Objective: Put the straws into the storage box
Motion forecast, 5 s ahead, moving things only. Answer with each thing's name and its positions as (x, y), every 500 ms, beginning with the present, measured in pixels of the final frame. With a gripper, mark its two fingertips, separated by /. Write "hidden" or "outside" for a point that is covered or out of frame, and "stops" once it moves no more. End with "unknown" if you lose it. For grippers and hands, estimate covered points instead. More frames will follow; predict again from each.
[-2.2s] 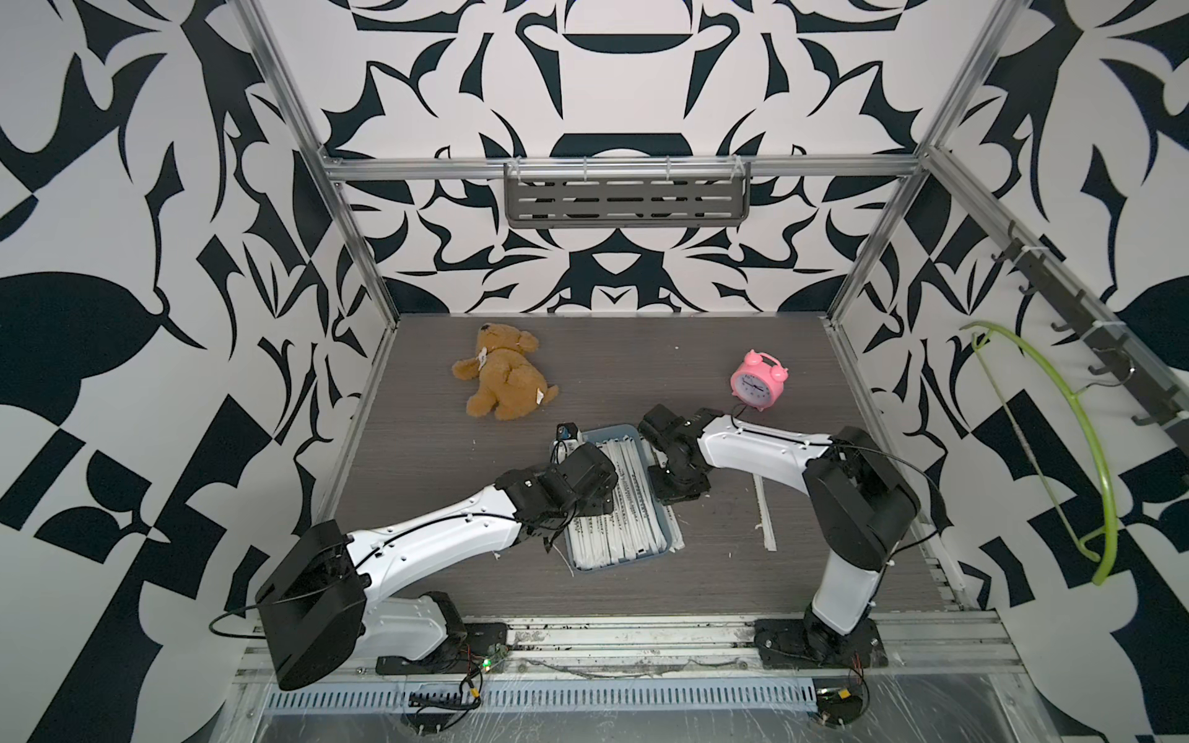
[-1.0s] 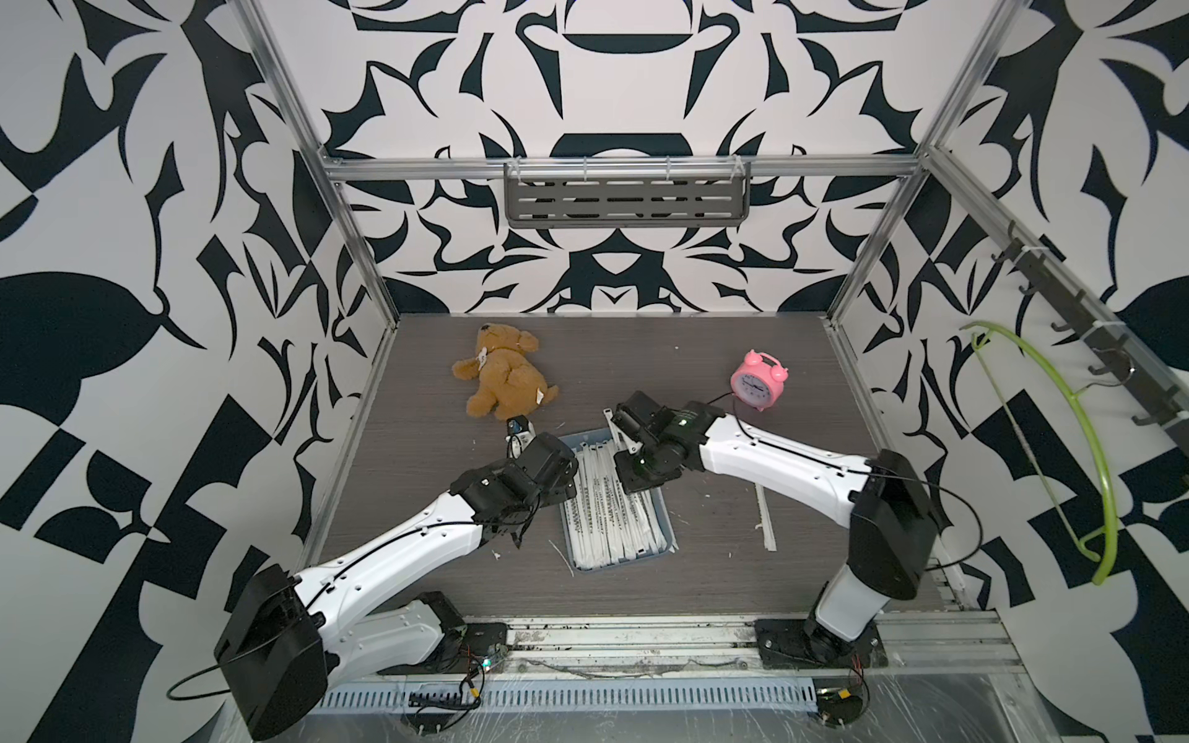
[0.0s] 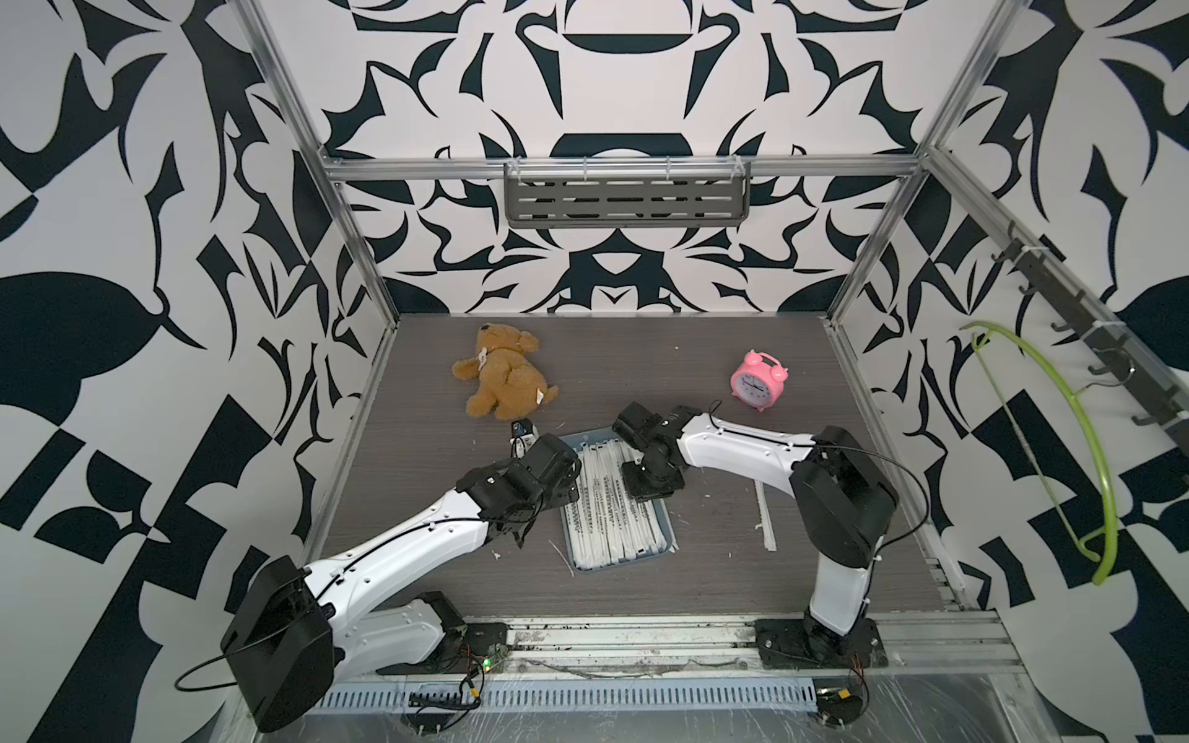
white wrapped straw: (764, 505) (764, 505) (764, 505) (763, 505) (755, 504) (732, 506) (713, 507) (713, 506) (708, 500) (698, 500) (687, 499)
robot's left gripper: (529, 487)/(569, 477) (551, 475)/(592, 470) (567, 472)/(608, 469) (568, 472)/(608, 469) (567, 472)/(607, 470) (561, 472)/(602, 468) (556, 471)/(598, 468) (556, 472)/(597, 469) (549, 475)/(591, 471) (548, 475)/(590, 471) (539, 479)/(581, 474)
robot's right gripper: (634, 494)/(644, 492) (722, 468)/(734, 468) (741, 486)/(755, 486) (748, 478)/(761, 479) (754, 486)/(758, 487) (710, 486)/(718, 486) (697, 483)/(708, 484) (706, 487)/(710, 487) (696, 474)/(699, 474) (690, 480)/(702, 479) (689, 486)/(691, 486)

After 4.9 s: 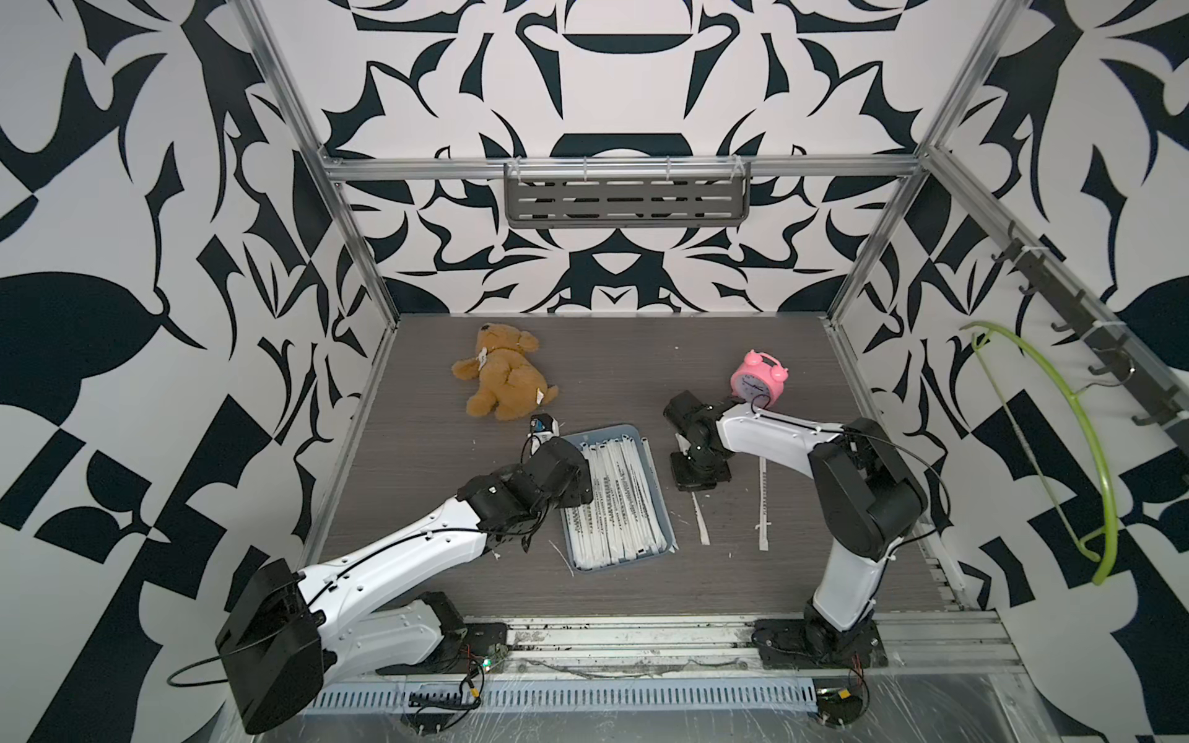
white wrapped straw: (697, 500) (646, 496) (626, 496) (626, 498) (626, 498) (626, 498) (626, 498) (626, 498) (624, 498) (616, 500) (611, 502)
white wrapped straw: (764, 503) (764, 503) (764, 503) (764, 503) (759, 502) (689, 489) (630, 491) (615, 502) (613, 502) (605, 503) (600, 503)
robot's left gripper: (547, 476)/(588, 472) (510, 506)/(552, 492) (516, 508)/(557, 493) (538, 483)/(581, 476) (558, 488)/(603, 486) (539, 482)/(583, 476) (509, 492)/(552, 478) (512, 494)/(554, 480) (530, 489)/(571, 478) (546, 491)/(588, 482) (542, 486)/(584, 477)
robot's right gripper: (688, 486)/(691, 486) (627, 471)/(629, 471) (622, 488)/(632, 486) (724, 454)/(741, 456) (752, 490)/(765, 492) (725, 478)/(726, 478) (608, 486)/(610, 486) (608, 489)/(623, 486) (661, 486)/(675, 484) (645, 488)/(658, 485) (675, 484)/(688, 482)

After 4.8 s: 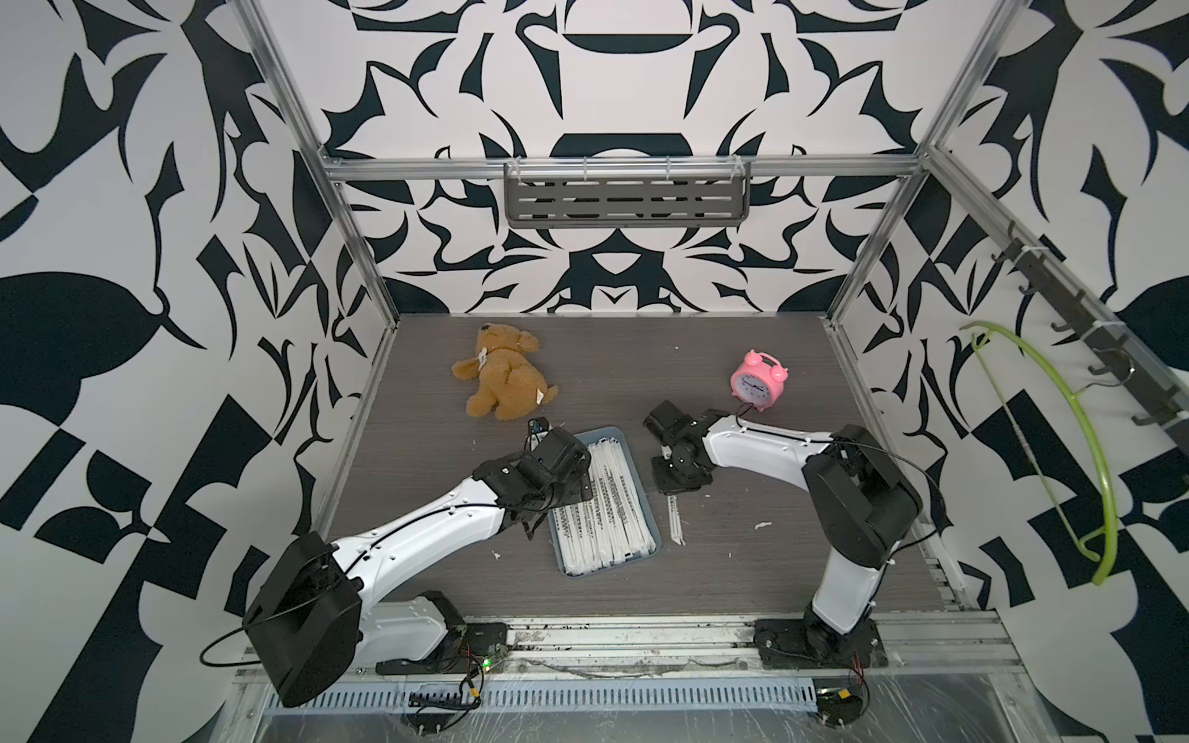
white wrapped straw: (674, 502) (688, 501) (690, 500) (647, 499) (587, 500) stops
white wrapped straw: (669, 498) (674, 498) (658, 498) (652, 498) (652, 498) (652, 498) (652, 498) (653, 497) (657, 488) (637, 492) (621, 499)
robot's left gripper: (543, 488)/(585, 479) (538, 486)/(581, 478) (536, 490)/(579, 482) (521, 489)/(564, 477) (479, 506)/(522, 486) (495, 497)/(533, 480) (526, 500)/(565, 489) (529, 498)/(568, 486) (527, 497)/(566, 486) (518, 495)/(559, 481) (515, 495)/(556, 482)
robot's right gripper: (666, 484)/(675, 482) (680, 480)/(692, 478) (681, 484)/(691, 483) (675, 475)/(678, 474) (573, 496)/(575, 495) (576, 491)/(591, 489) (652, 488)/(663, 485) (649, 498)/(660, 495) (659, 494)/(662, 493) (614, 494)/(617, 493) (618, 504)/(631, 501)

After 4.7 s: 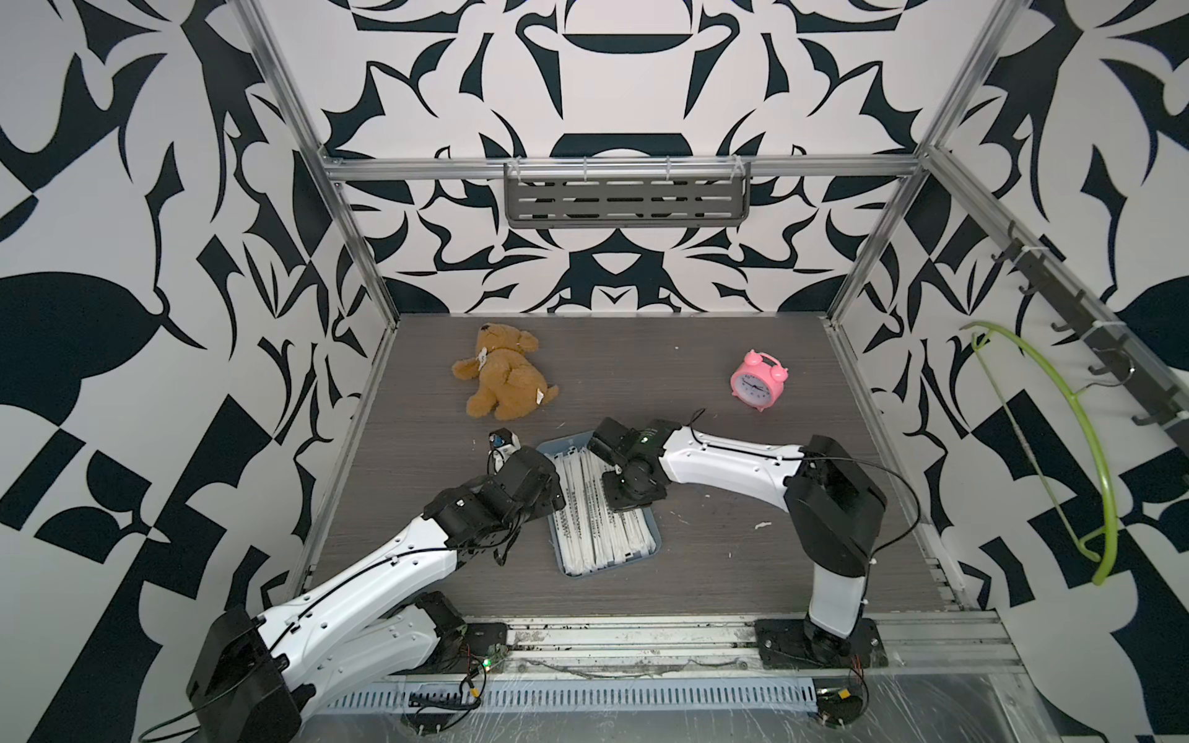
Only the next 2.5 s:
robot's left gripper: (517, 495)/(557, 482) (510, 484)/(552, 472) (426, 444)/(475, 429) (421, 441)/(469, 430) (429, 429)/(475, 419) (430, 429)/(476, 419)
robot's right gripper: (619, 500)/(623, 499) (626, 492)/(639, 490) (741, 410)/(791, 413) (771, 433)/(816, 440) (757, 425)/(803, 430) (756, 422)/(803, 427)

